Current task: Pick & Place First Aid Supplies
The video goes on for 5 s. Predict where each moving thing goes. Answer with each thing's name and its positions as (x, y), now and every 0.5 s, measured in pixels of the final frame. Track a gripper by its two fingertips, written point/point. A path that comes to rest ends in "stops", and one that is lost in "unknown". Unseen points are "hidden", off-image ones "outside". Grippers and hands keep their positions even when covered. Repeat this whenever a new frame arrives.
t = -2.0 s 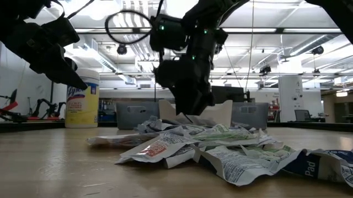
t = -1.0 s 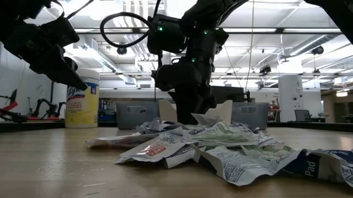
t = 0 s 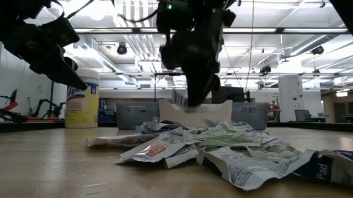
white packet with purple print: (186, 102) (226, 112) (265, 122) (296, 119) (311, 131) (318, 134) (319, 134) (319, 134) (319, 134) (320, 133) (323, 131)
small flat sachet: (191, 109) (232, 119) (272, 129) (303, 133) (308, 136) (310, 136) (310, 136) (310, 136) (310, 136) (310, 136) (318, 136)
robot's right gripper: (194, 108)/(194, 109) (198, 108)/(199, 109) (271, 125)/(271, 125) (302, 121)/(301, 121) (309, 121)/(307, 122) (308, 132)/(306, 130) (315, 118)/(313, 118) (339, 125)/(342, 125) (339, 131)/(342, 130) (349, 144)/outside outside

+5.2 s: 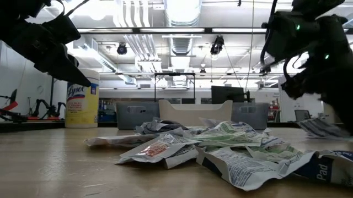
white packet with purple print: (324, 129) (304, 86) (246, 54) (238, 73) (237, 87) (235, 98) hidden hidden hidden hidden hidden
robot's left gripper: (90, 82)/(86, 78) (90, 82)/(86, 78) (91, 80)/(88, 77) (91, 80)/(90, 75) (91, 80)/(90, 75) (93, 79)/(93, 75) stops
robot's right gripper: outside (300, 82)/(301, 82) (252, 65)/(252, 65) (246, 79)/(246, 79) (247, 100)/(247, 100) (247, 102)/(247, 102) (252, 92)/(255, 92) (277, 55)/(279, 57) (280, 56)/(280, 61) (243, 66)/(240, 71) (235, 85)/(232, 91)

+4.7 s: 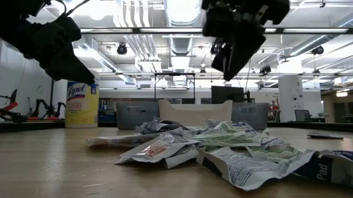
white paper packet: (221, 126) (221, 126) (221, 126) (221, 126) (221, 126) (223, 127) (225, 128) (227, 129) stops
robot's left gripper: (93, 79)/(93, 75) (93, 79)/(93, 75) (93, 79)/(92, 76) (93, 64)/(91, 60) (88, 52)/(83, 46) (79, 44)/(72, 36) (77, 48)/(70, 40) stops
robot's right gripper: (232, 74)/(228, 80) (229, 78)/(227, 87) (216, 84)/(217, 91) (215, 97)/(218, 103) (209, 100)/(213, 105) (209, 101)/(212, 106) (215, 114)/(219, 118) (224, 125)/(227, 127) (231, 128)/(233, 128) (237, 118)/(238, 119) (238, 113)/(240, 116)

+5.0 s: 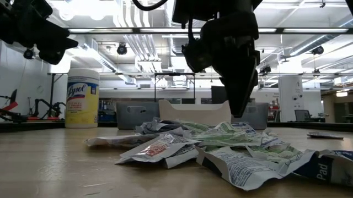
white paper packet: (229, 129) (229, 129) (231, 129) (235, 130) (244, 130) (244, 120) (226, 82) (231, 70) (236, 85) (238, 101) hidden
robot's right gripper: (238, 113)/(240, 116) (234, 120)/(237, 122) (234, 124)/(237, 125) (237, 130)/(240, 131) (246, 138)/(247, 137) (247, 120)/(247, 120) (227, 70)/(227, 70) (236, 68)/(236, 68) (233, 82)/(233, 82) (242, 105)/(242, 105) (239, 110)/(239, 110)

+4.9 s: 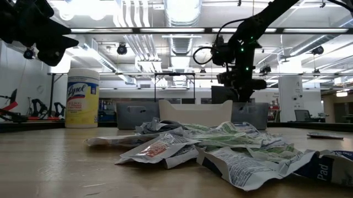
robot's right gripper: (240, 110)/(240, 110) (240, 110)/(239, 109) (243, 89)/(241, 87) (228, 58)/(228, 61) (238, 26)/(238, 34) (248, 65)/(248, 71) (253, 92)/(251, 100) (245, 108)/(243, 116) (250, 125)/(247, 130) (250, 125)/(247, 130) (244, 140)/(243, 143)

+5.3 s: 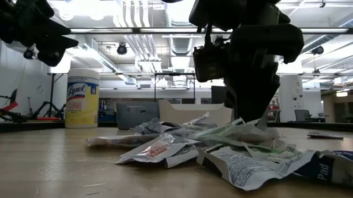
white packet with purple print: (254, 133) (265, 131) (270, 133) (266, 125) (245, 91) (229, 72) (232, 87) (241, 105) hidden hidden hidden
robot's right gripper: (243, 141)/(242, 142) (258, 144)/(258, 144) (254, 122)/(254, 122) (257, 112)/(257, 112) (237, 80)/(237, 80) (233, 64)/(233, 64) (236, 82)/(236, 82) (238, 102)/(238, 102) (240, 103)/(240, 103) (242, 107)/(243, 107) (231, 72)/(233, 75)

